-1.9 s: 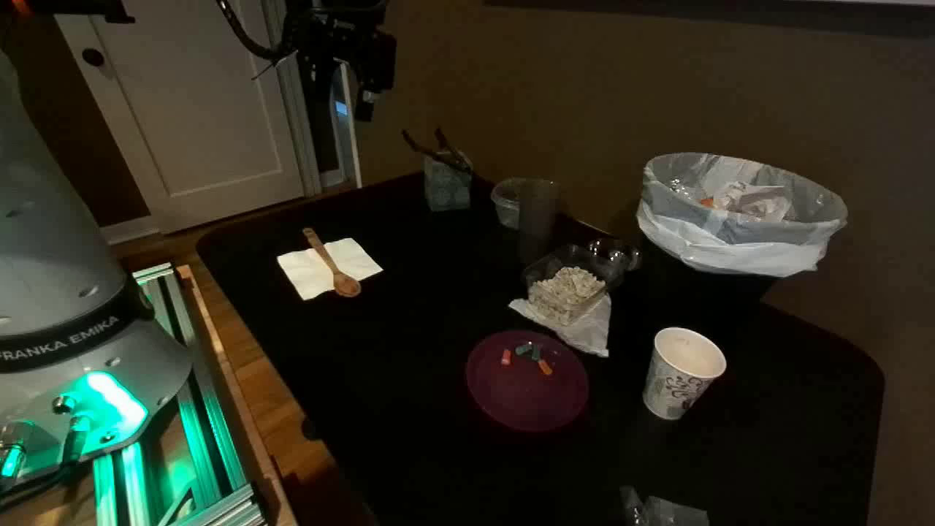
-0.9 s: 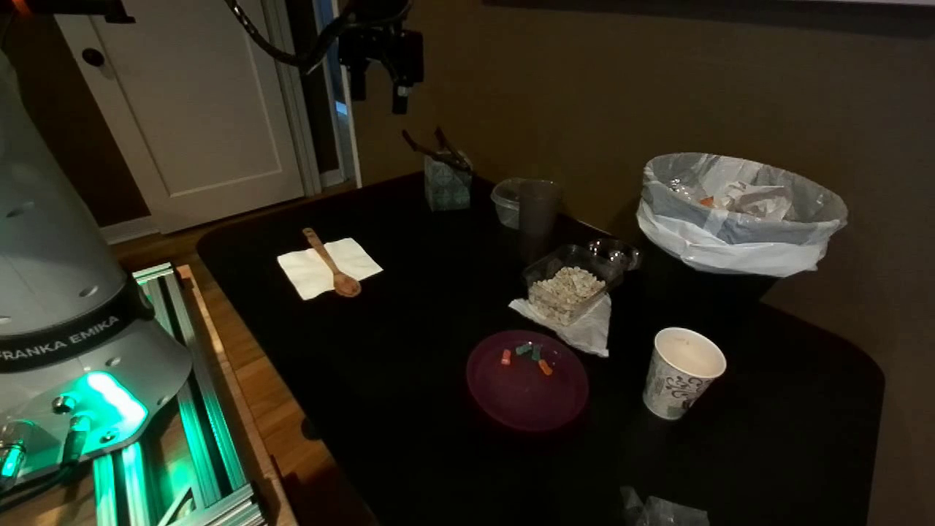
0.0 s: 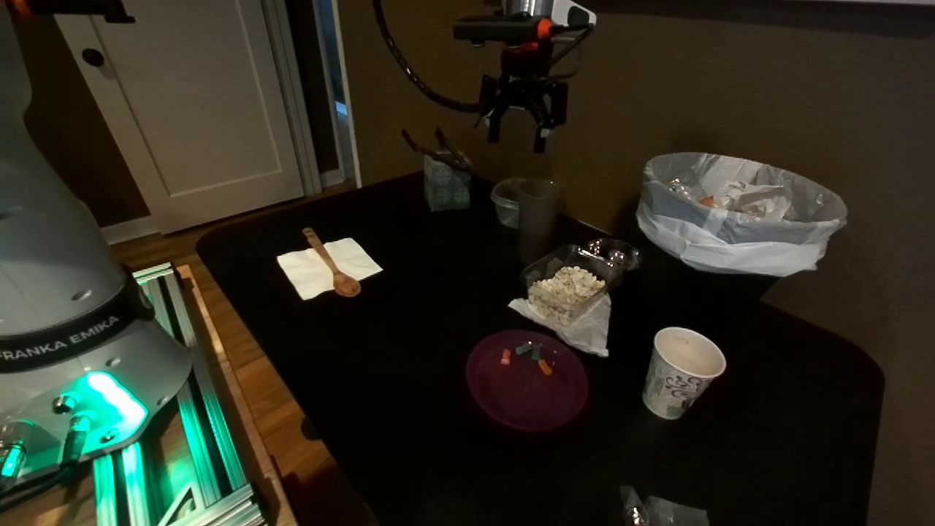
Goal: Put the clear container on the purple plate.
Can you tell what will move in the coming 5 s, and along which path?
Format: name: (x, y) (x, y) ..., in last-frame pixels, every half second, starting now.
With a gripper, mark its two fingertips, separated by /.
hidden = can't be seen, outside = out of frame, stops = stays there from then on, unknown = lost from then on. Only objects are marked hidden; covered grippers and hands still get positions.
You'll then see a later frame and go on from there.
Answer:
gripper: (538, 152)/(496, 143) (542, 158)/(502, 145) (561, 204)/(525, 182) (559, 217)/(523, 195) (569, 231)/(533, 211) (563, 259)/(530, 240) (550, 271)/(524, 255) (547, 271)/(530, 261) (548, 271)/(537, 265) (546, 268)/(544, 267) (553, 259)/(551, 258)

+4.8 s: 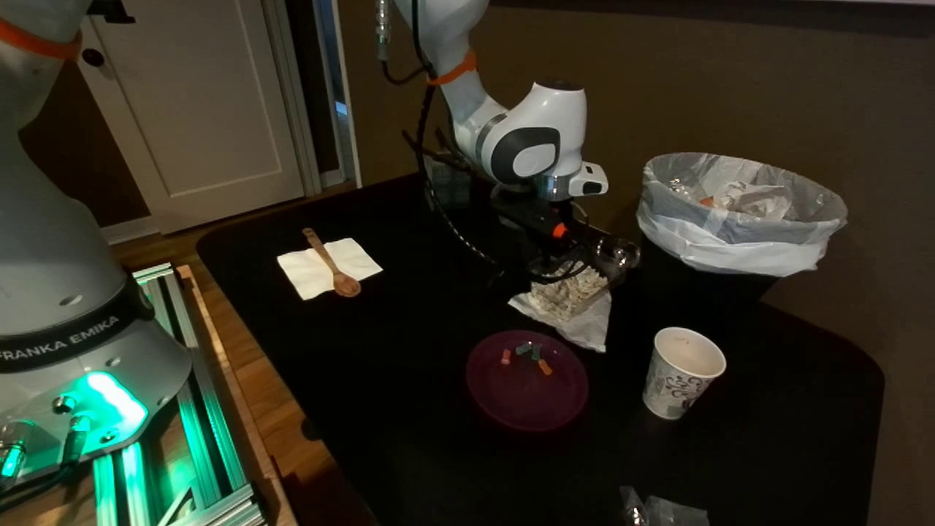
clear container of oats: (571, 283) (575, 274) (581, 269) (588, 265) (583, 275) (577, 287) (570, 300) (564, 323) (558, 347) (536, 358) (529, 345)
gripper: (549, 264)/(547, 263) (560, 252)/(557, 251) (561, 243)/(559, 242) (566, 239)/(564, 238) (571, 250)/(568, 250) (551, 270)/(548, 270) (547, 271)/(544, 270) (550, 290)/(547, 289) (537, 314)/(534, 313) (510, 324)/(507, 323) (503, 312)/(500, 311)

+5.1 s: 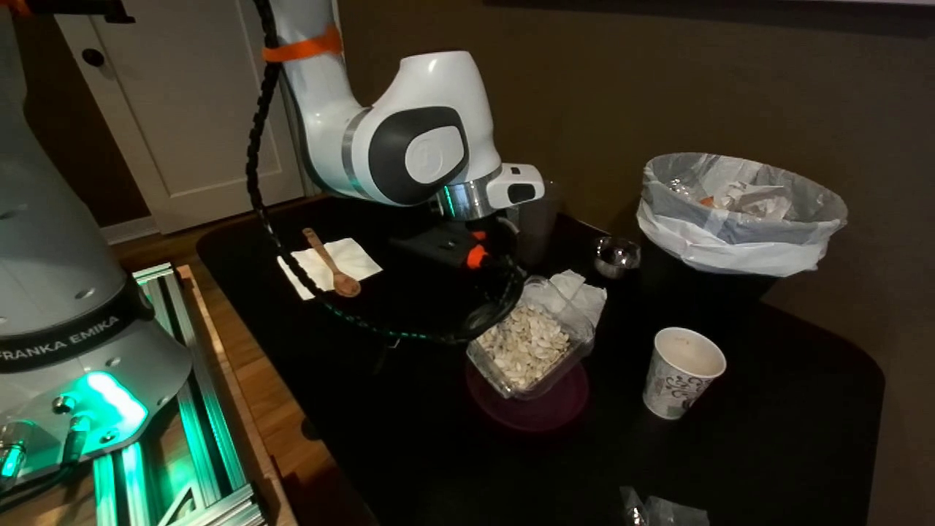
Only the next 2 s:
clear container of oats: (529, 340) (533, 351) (537, 361) stops
gripper: (504, 311)/(501, 310) (510, 319)/(507, 318) (516, 328)/(513, 327) (519, 339)/(501, 333) (516, 311)/(471, 298)

